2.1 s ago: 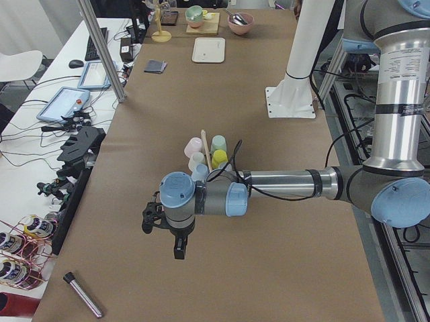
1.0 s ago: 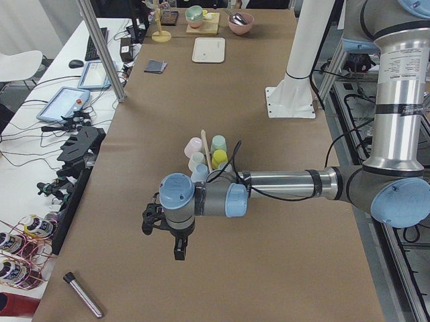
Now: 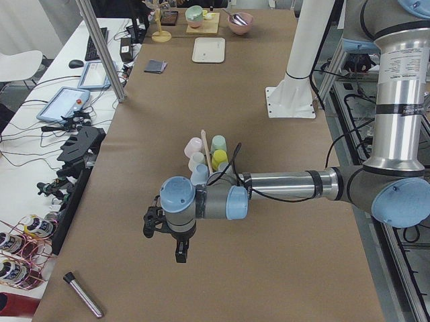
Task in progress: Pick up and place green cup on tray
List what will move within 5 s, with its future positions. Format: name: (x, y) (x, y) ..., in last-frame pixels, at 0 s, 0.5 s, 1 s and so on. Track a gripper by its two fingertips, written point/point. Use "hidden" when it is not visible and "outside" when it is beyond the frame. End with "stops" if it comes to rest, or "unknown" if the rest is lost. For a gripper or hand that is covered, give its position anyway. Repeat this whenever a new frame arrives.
robot's left gripper: (184, 256)/(187, 230) (184, 256)/(187, 230) (184, 256)/(187, 230) (184, 257)/(188, 230) (182, 254)/(186, 228) (179, 242)/(184, 217) (178, 203)/(184, 181) (190, 156)/(201, 139) (206, 131)/(221, 121) (213, 121)/(231, 117) (223, 115)/(241, 119)
robot's right gripper: (213, 12)/(214, 6) (212, 14)/(213, 9) (212, 15)/(213, 9) (212, 15)/(213, 9) (212, 15)/(213, 9) (213, 17)/(214, 12) (213, 22)/(215, 17) (213, 28)/(215, 22) (212, 32)/(213, 27) (210, 35)/(212, 30) (208, 39)/(210, 34)

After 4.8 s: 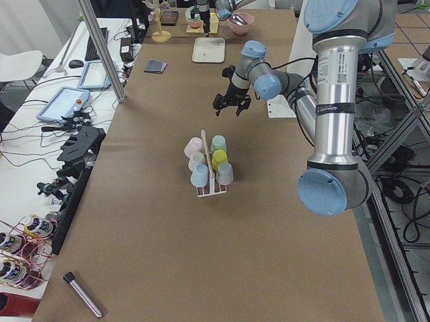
cream tray: (209, 50) (209, 50) (209, 50) (209, 50) (209, 50) (207, 49) (206, 48) (204, 48) (201, 51) (199, 54) (197, 59)
robot's left gripper: (217, 116)/(235, 116) (228, 116)/(245, 125) (224, 117)/(236, 133) (221, 125)/(229, 141) (220, 126)/(227, 142) (218, 130)/(224, 145) (218, 136)/(224, 152) (217, 139)/(224, 154) (217, 138)/(222, 153) stops
robot's right gripper: (209, 37)/(211, 32) (208, 40)/(209, 35) (209, 39)/(210, 35) (210, 39)/(211, 36) (210, 39)/(211, 37) (210, 38)/(211, 38) (210, 38)/(210, 38) (208, 34)/(208, 34) (204, 28)/(204, 28) (201, 31)/(201, 31) (200, 47)/(200, 47)

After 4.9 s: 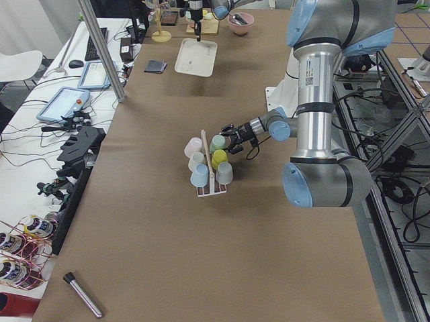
green cup: (217, 144) (216, 142) (215, 139) (214, 133) (211, 121) (209, 108) (208, 96) (210, 88) (209, 90) (209, 92) (208, 93)
cream tray: (196, 57) (203, 71) (209, 85) (211, 96) (212, 101) (212, 105) stops
robot's left gripper: (216, 139)/(221, 153) (214, 140)/(217, 151) (213, 136)/(216, 147) (213, 130)/(216, 142) (212, 117)/(216, 130) (209, 101)/(214, 115) (204, 90)/(211, 99) (206, 83)/(215, 87) (208, 80)/(217, 79) (204, 90)/(213, 87) (204, 94)/(213, 90)
robot's right gripper: (200, 44)/(200, 44) (205, 59)/(205, 59) (210, 70)/(210, 69) (210, 80)/(210, 79) (211, 85)/(211, 85) (211, 86)/(211, 86) (207, 85)/(208, 81) (195, 65)/(197, 61) (191, 46)/(192, 43) (198, 34)/(197, 31) (207, 24)/(205, 20)

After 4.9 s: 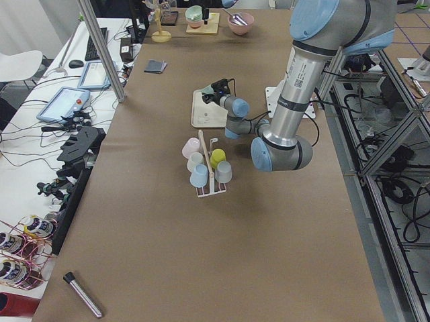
robot's left gripper: (203, 94)/(213, 90) (205, 97)/(214, 93) (204, 98)/(214, 94) (205, 98)/(214, 94) (206, 99)/(215, 94) (208, 96)/(217, 92) (210, 96)/(220, 92) (210, 96)/(220, 92) (209, 96)/(220, 91) (208, 96)/(221, 91) (208, 88)/(221, 82)
robot's right gripper: (206, 25)/(204, 21) (210, 16)/(209, 11) (216, 8)/(216, 2) (219, 7)/(219, 2) stops

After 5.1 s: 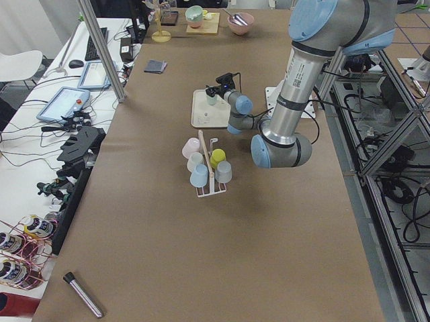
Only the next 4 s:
robot's left gripper: (208, 86)/(221, 80) (191, 69)/(204, 62) (157, 73)/(171, 68) (138, 119)/(150, 108) (151, 187)/(156, 167) (171, 232)/(173, 207) (185, 240)/(182, 215) (183, 237)/(180, 212) (183, 237)/(180, 212)

